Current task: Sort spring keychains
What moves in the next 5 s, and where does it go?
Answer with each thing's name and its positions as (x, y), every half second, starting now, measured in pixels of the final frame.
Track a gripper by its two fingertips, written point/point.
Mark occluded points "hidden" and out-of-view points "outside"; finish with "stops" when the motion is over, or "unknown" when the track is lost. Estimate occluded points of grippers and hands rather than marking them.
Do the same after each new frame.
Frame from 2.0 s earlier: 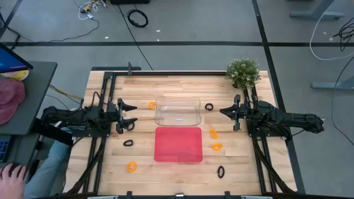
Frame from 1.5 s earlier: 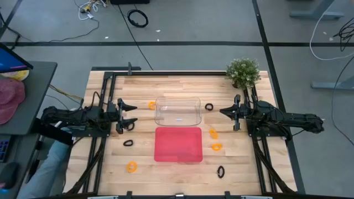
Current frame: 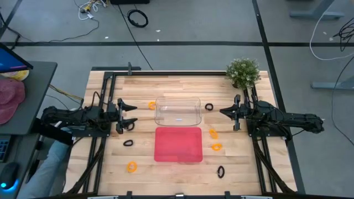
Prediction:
robot's right gripper: (220, 111)/(220, 110) (220, 111)/(220, 110) (220, 111)/(220, 110) (220, 111)/(220, 110) (220, 110)/(220, 109) (220, 109)/(221, 108) (231, 101)/(231, 100) (244, 97)/(244, 96) (249, 96)/(249, 95) (255, 89)/(255, 88) (235, 80)/(236, 79)

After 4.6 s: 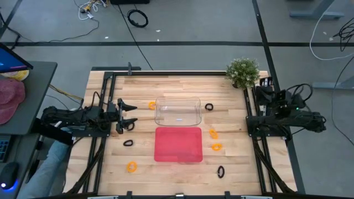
black spring keychain: (209, 107) (209, 107) (209, 107) (209, 107) (209, 107) (209, 107) (209, 107) (209, 100) (209, 91) (202, 92) (194, 96)
robot's right gripper: (254, 87)/(254, 86) (230, 82)/(230, 81) (217, 92)/(217, 91) (212, 98)/(213, 95) (207, 103)/(212, 97) (209, 107)/(213, 102) (210, 107)/(213, 104) (213, 106)/(213, 105) (212, 91)/(212, 91) (194, 83)/(194, 82) (190, 91)/(190, 91)

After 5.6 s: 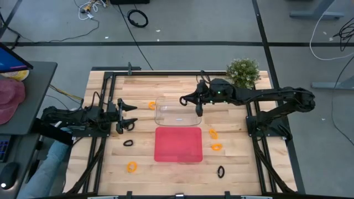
black spring keychain: (184, 101) (181, 107) (179, 112) stops
robot's right gripper: (184, 99)/(184, 99) (183, 100)/(183, 99) (183, 99)/(184, 96) (183, 102)/(184, 98) (180, 116)/(180, 111) (184, 133)/(184, 127) (192, 151)/(191, 145) (200, 165)/(198, 158) (212, 169)/(211, 163) (218, 172)/(218, 167) (219, 171)/(219, 166)

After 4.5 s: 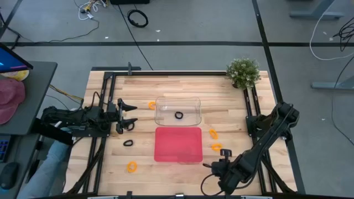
black spring keychain: hidden hidden hidden (217, 169) (200, 156) (181, 135) (176, 117) (174, 113) (176, 112) (177, 111) (178, 118)
robot's right gripper: (218, 172)/(218, 167) (219, 171)/(219, 166) (222, 168)/(222, 163) (222, 166)/(222, 166) (202, 159)/(202, 159) (180, 125)/(181, 125) (178, 112)/(178, 111) (177, 107)/(177, 107) (178, 101)/(178, 101) (179, 102)/(181, 99) (188, 110)/(190, 103)

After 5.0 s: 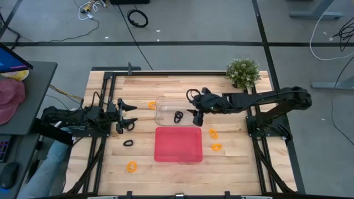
orange spring keychain: (213, 133) (213, 133) hidden hidden hidden hidden hidden (189, 136) (188, 137) (187, 144) (190, 148)
robot's right gripper: (188, 110)/(190, 103) (205, 125)/(209, 119) (209, 131)/(213, 126) (209, 135)/(214, 129) (211, 137)/(216, 132) (216, 134)/(218, 132) (215, 118)/(215, 118) (188, 133)/(188, 133) (187, 137)/(187, 136) (188, 141)/(187, 135) (188, 145)/(187, 132)

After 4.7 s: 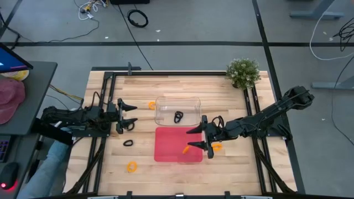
orange spring keychain: (217, 147) (217, 147) (217, 147) (217, 147) hidden hidden hidden hidden (181, 137) (181, 141) (180, 144)
robot's right gripper: (188, 143)/(187, 133) (190, 146)/(188, 133) (202, 152)/(200, 142) (210, 148)/(212, 141) (216, 150)/(218, 143) (217, 145)/(217, 144) (215, 137)/(216, 137) (183, 134)/(183, 134) (178, 137)/(178, 136) (177, 139)/(177, 137) (177, 142)/(177, 135)

